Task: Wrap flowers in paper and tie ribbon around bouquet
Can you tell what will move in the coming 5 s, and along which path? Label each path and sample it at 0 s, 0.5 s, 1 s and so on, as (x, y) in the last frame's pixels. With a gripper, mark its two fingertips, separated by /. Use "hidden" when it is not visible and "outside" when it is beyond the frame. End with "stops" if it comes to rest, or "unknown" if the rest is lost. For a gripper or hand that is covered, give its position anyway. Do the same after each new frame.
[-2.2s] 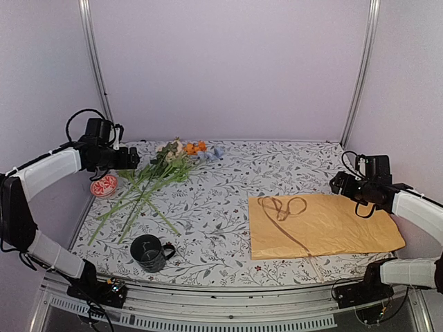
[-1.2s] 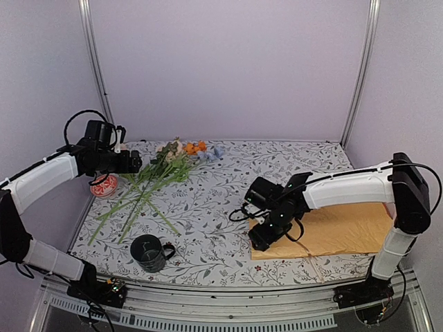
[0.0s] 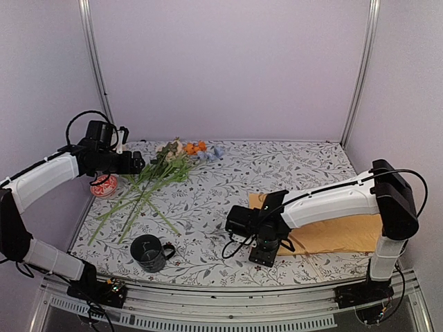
orange wrapping paper: (321, 224) (311, 186) (300, 149) (328, 82) (326, 113) (312, 175) (298, 236) (297, 239) (297, 239) (302, 239) (308, 240)
brown ribbon: (286, 220) (286, 191) (285, 161) (292, 158) stops
robot's left gripper: (123, 166)/(146, 165) (123, 166)/(146, 165) (123, 166)/(146, 165) (123, 166)/(146, 165) (123, 166)/(146, 165) (123, 166)/(146, 165) (148, 162)/(170, 168) (206, 217)/(228, 230) (209, 257)/(228, 263) (228, 261)/(241, 264) (236, 265)/(245, 265)
robot's right gripper: (262, 260)/(270, 239) (273, 252)/(276, 242) (283, 159)/(283, 159) (377, 52)/(377, 52) (240, 146)/(240, 146) (239, 266)/(239, 250) (278, 177)/(301, 172) (318, 195)/(340, 203) (314, 201)/(335, 209) (312, 200)/(333, 209) (310, 201)/(330, 210)

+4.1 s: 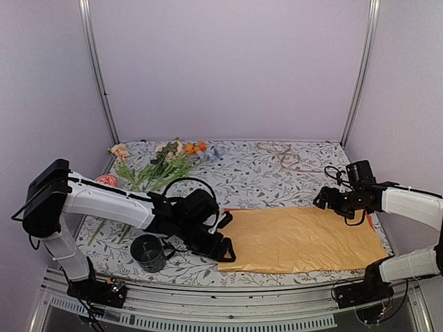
orange wrapping paper: (297, 239) (304, 240) (310, 240) (317, 240) (320, 239) (323, 237) (323, 235) (323, 234) (277, 189) (250, 159) (258, 179)
brown ribbon: (293, 159) (293, 159) (293, 159) (293, 159) (293, 159) (293, 159) (293, 159) (293, 159) hidden (280, 146) (277, 145)
robot's left gripper: (218, 257)/(235, 261) (226, 266)/(239, 267) (237, 265)/(246, 265) (250, 263)/(260, 262) (258, 267)/(267, 266) (271, 258)/(278, 256) (266, 254)/(275, 253) (277, 249)/(284, 249) (247, 176)/(247, 176) (235, 126)/(235, 126) (279, 186)/(279, 187)
robot's right gripper: (313, 202)/(334, 210) (312, 201)/(332, 210) (310, 201)/(330, 210) (310, 206)/(330, 215) (310, 208)/(331, 217) (311, 208)/(331, 217) (312, 207)/(333, 215) (314, 207)/(335, 215) (319, 180)/(340, 188) (325, 157)/(345, 163) (321, 157)/(341, 161)

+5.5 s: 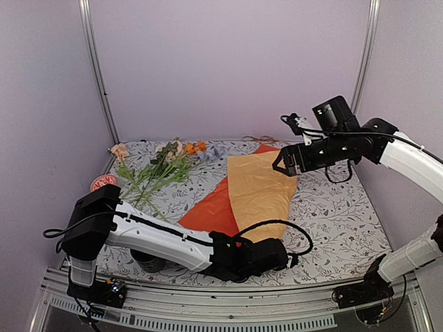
orange wrapping paper: (244, 199) (241, 204) (241, 204) (240, 204) (239, 209) (245, 208) (259, 218) (269, 225) stops
robot's left gripper: (262, 246)/(262, 247) (260, 260)/(259, 260) (259, 263)/(259, 263) (258, 265)/(258, 265) (261, 240)/(260, 267) (234, 213)/(241, 239) (226, 217)/(233, 244) (203, 218)/(213, 238) (197, 211)/(209, 227) (193, 190)/(206, 205) (188, 177)/(203, 189)
robot's right gripper: (272, 168)/(297, 162) (221, 211)/(243, 194) (221, 228)/(236, 205) (237, 207)/(240, 200) (246, 173)/(246, 173) (293, 169)/(293, 169) (314, 201)/(330, 212) (295, 157)/(320, 161) (296, 197)/(316, 198) (304, 206)/(325, 209) (326, 168)/(346, 177)

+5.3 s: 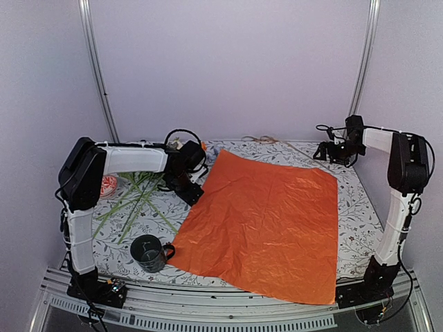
orange wrapping paper: (267, 227) (267, 228) (267, 229) (269, 223) (271, 218) (270, 223) stops
orange flower stem: (167, 177) (167, 177) (167, 177) (167, 177) (167, 177) (167, 177) (167, 177) (166, 177) (162, 154) (174, 124) (202, 105)
robot's left gripper: (181, 191)/(197, 203) (184, 198)/(199, 210) (184, 197)/(200, 210) (184, 195)/(199, 208) (173, 173)/(189, 183) (143, 178)/(151, 181) (148, 186)/(156, 189) (149, 194)/(154, 196) (149, 189)/(150, 189) (177, 126)/(178, 126) (219, 127)/(220, 128)
robot's right gripper: (313, 156)/(330, 160) (298, 163)/(308, 163) (299, 172)/(309, 171) (306, 170)/(306, 170) (316, 166)/(316, 166) (320, 157)/(331, 158) (305, 164)/(317, 163) (305, 164)/(317, 164) (305, 166)/(317, 166) (274, 133)/(282, 131) (211, 119)/(210, 108)

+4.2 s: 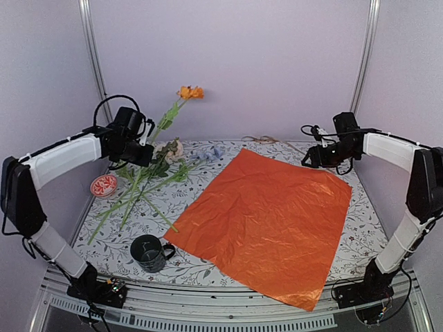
orange flower stem: (159, 135) (187, 115) (215, 96) (235, 106) (245, 143) (256, 180) (258, 184) stops
pink rose stem: (157, 170) (157, 170) (157, 170) (157, 170) (157, 170) (157, 170) (156, 170) (155, 170) (161, 120) (207, 82) (226, 83)
robot's left gripper: (149, 158)/(150, 158) (206, 119)/(207, 119) (226, 132)/(226, 133) (194, 135)/(217, 141) (160, 167)/(186, 170) (149, 173)/(175, 175) (139, 179)/(151, 180) (145, 185)/(149, 186) (146, 157)/(147, 157) (212, 131)/(212, 132) (229, 139)/(230, 139)
robot's right gripper: (301, 163)/(313, 163) (221, 124)/(219, 112) (205, 112)/(205, 112) (244, 131)/(244, 132) (253, 199)/(254, 199) (256, 193)/(263, 193) (257, 174)/(272, 174) (260, 182)/(275, 181) (256, 174)/(270, 174) (216, 121)/(216, 115) (208, 117)/(208, 117)

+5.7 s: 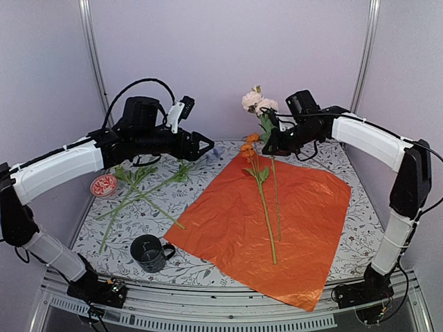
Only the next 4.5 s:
pink rose stem: (268, 136) (275, 179) (269, 184) stops
blue flower stem: (173, 176) (173, 176) (173, 176) (173, 176) (169, 176) (173, 128) (196, 82) (215, 82) (223, 86) (255, 146)
robot's left gripper: (195, 139)/(214, 145) (182, 168)/(206, 174) (167, 166)/(185, 173) (153, 176)/(168, 182) (162, 186)/(163, 187) (163, 153)/(164, 153) (205, 103)/(206, 104) (224, 113)/(224, 114) (224, 118)/(230, 131) (185, 118)/(203, 122)
robot's right gripper: (263, 152)/(264, 152) (274, 191)/(275, 191) (269, 184)/(281, 184) (272, 184)/(284, 184) (273, 186)/(285, 186) (272, 170)/(284, 171) (236, 106)/(237, 102) (216, 109)/(214, 105) (223, 104)/(223, 104) (262, 138)/(263, 139)

